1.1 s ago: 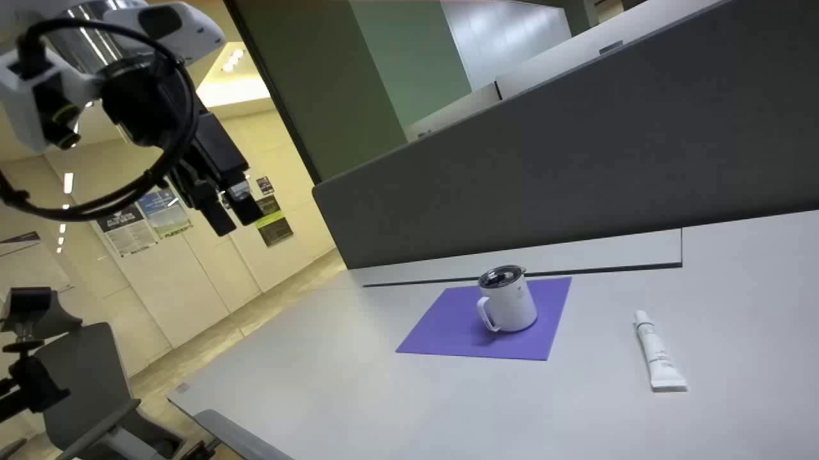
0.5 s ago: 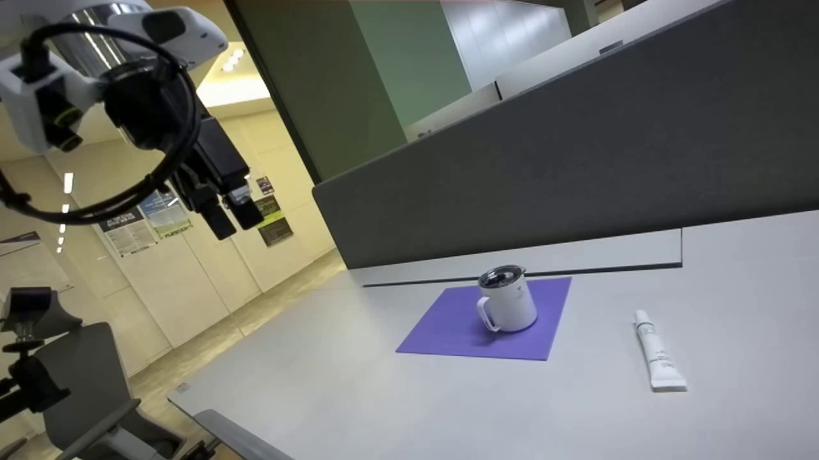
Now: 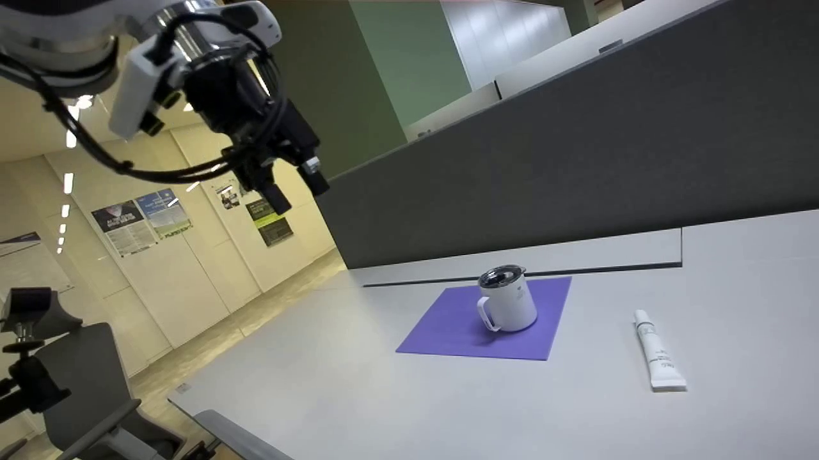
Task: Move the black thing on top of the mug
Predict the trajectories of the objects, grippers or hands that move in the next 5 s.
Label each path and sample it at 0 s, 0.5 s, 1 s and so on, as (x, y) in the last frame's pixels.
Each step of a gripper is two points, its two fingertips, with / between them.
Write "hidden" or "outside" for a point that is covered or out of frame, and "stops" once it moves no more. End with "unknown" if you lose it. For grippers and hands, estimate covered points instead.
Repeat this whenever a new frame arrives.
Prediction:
gripper: (322, 191)/(287, 209) (411, 164)/(371, 192) (447, 164)/(410, 192) (447, 162)/(410, 190) (471, 161)/(436, 188) (501, 203)/(485, 215) (500, 234)/(500, 234) (501, 236)/(501, 236) (503, 241)/(503, 241) (504, 266)/(503, 266) (504, 272)/(504, 272)

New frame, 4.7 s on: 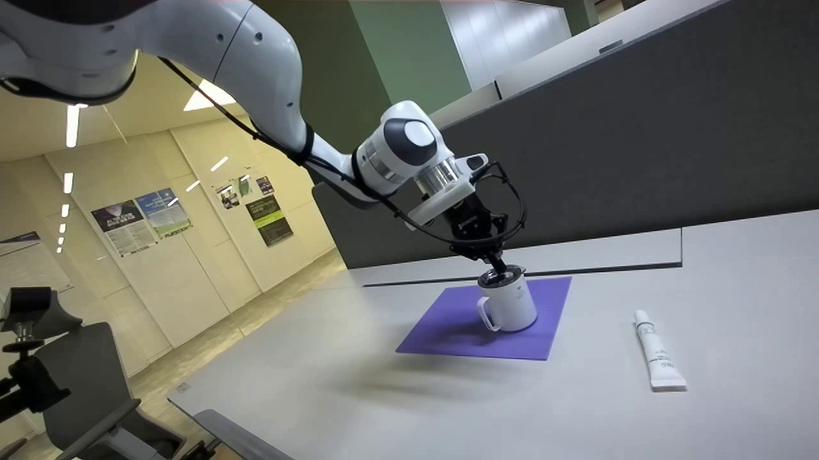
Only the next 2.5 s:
gripper: (503, 270)/(503, 270) (504, 273)/(504, 273) (500, 276)/(500, 276) (502, 274)/(501, 275) (517, 230)/(510, 232) (513, 215)/(484, 224)

